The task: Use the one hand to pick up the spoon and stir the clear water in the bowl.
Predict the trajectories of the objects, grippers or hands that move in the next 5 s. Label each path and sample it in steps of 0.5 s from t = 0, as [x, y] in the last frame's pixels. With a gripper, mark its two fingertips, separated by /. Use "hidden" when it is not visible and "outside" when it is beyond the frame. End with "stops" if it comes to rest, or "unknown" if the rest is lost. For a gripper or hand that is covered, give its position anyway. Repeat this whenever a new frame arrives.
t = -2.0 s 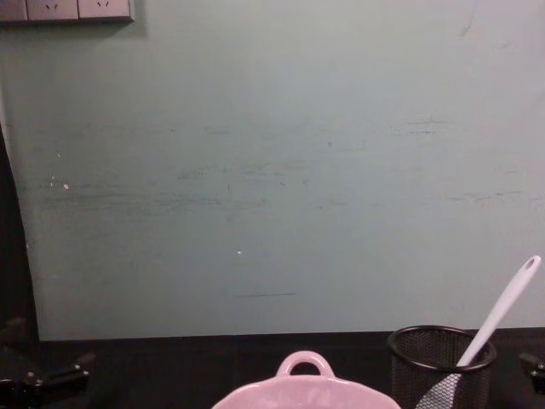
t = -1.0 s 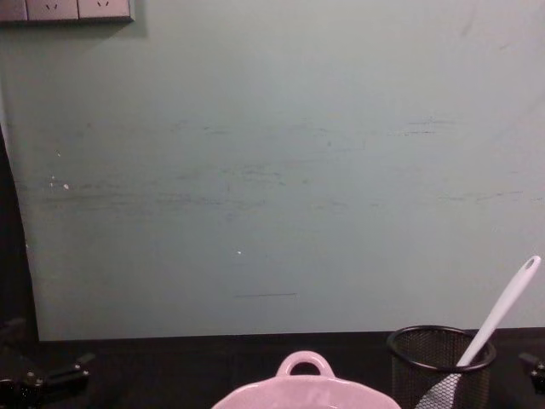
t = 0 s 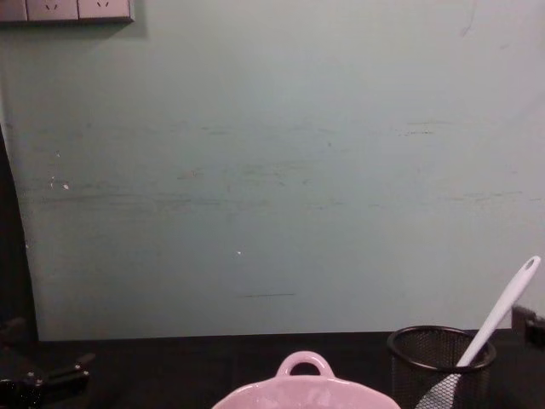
white silicone spatula: [474, 347] [474, 347] [474, 347] [474, 347] [474, 347] [474, 347] [477, 316] [479, 277] [482, 238] [470, 193] [443, 172]
robot's right gripper: [522, 322]/outside [497, 278]/outside [485, 266]/outside [468, 274]/[529, 306] [469, 277]/[525, 306] [485, 285]/[510, 298] [496, 289]/[504, 294] [485, 242]/[493, 245] [483, 159]/[492, 159] [502, 98]/[509, 96] [438, 89]/[443, 88]

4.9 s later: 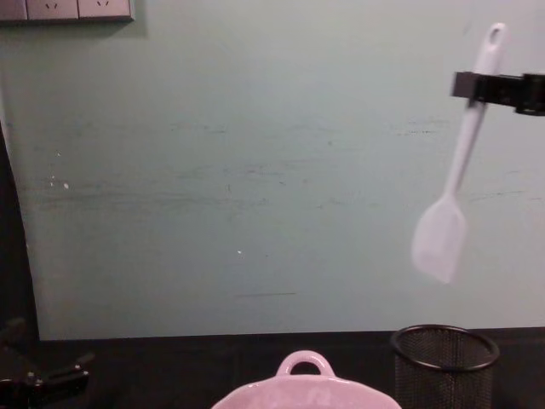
white silicone spatula: [460, 158] [377, 228] [359, 309] [334, 346] [287, 350] [288, 330] [321, 333] [314, 350] [282, 340] [306, 327] [310, 344]
robot's right gripper: [456, 84]/[462, 84] [373, 145]/[378, 144] [348, 235]/[353, 231] [318, 282]/[323, 278] [268, 283]/[274, 280] [275, 265]/[282, 261] [314, 266]/[321, 261] [299, 291]/[305, 286] [263, 276]/[270, 272] [301, 258]/[308, 254] [332, 273]/[338, 268]

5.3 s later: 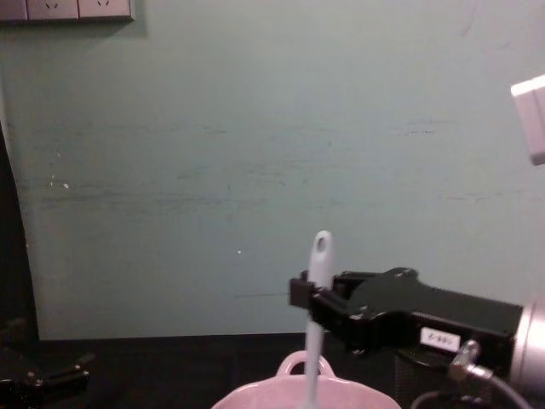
white silicone spatula: [313, 354] [277, 345] [312, 341] [347, 337] [284, 351] [269, 334] [318, 329] [322, 344] [289, 350] [295, 339] [325, 325]
robot's right gripper: [298, 288]/[305, 283] [262, 275]/[270, 271] [312, 254]/[319, 250] [331, 268]/[338, 264] [268, 282]/[276, 277] [256, 268]/[264, 264] [302, 255]/[309, 251] [314, 280]/[322, 275] [264, 293]/[271, 288] [272, 264]/[280, 260] [312, 267]/[319, 262]

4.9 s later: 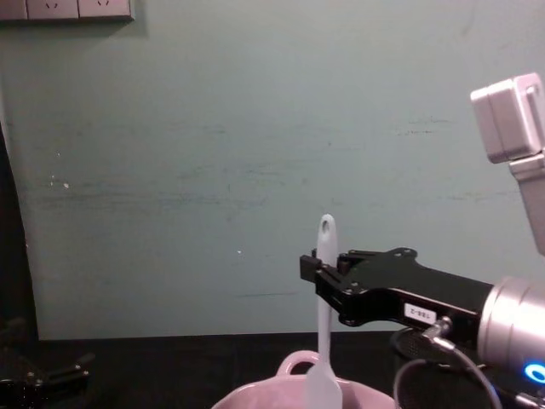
white silicone spatula: [324, 327] [329, 317] [373, 280] [417, 244] [450, 243] [476, 266] [480, 291] [478, 316] [477, 336] [476, 339] [479, 344]
robot's right gripper: [307, 264]/[315, 259] [316, 248]/[324, 244] [352, 212]/[360, 212] [422, 165]/[431, 167] [474, 151]/[483, 154] [497, 188]/[505, 192] [492, 240]/[500, 244] [493, 265]/[502, 269] [491, 275]/[500, 279] [490, 276]/[499, 281] [476, 269]/[506, 284]

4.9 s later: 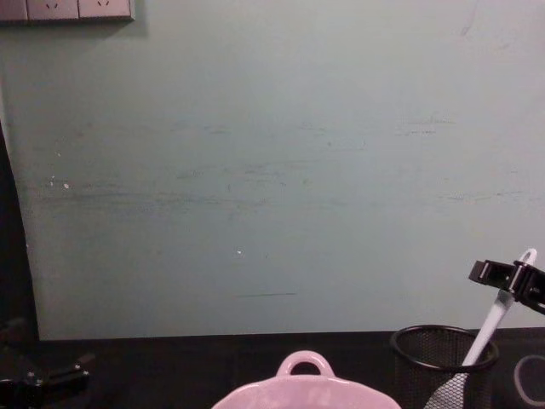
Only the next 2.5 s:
robot's right gripper: [479, 271]/[504, 283] [465, 263]/[518, 289] [480, 243]/outside outside outside outside

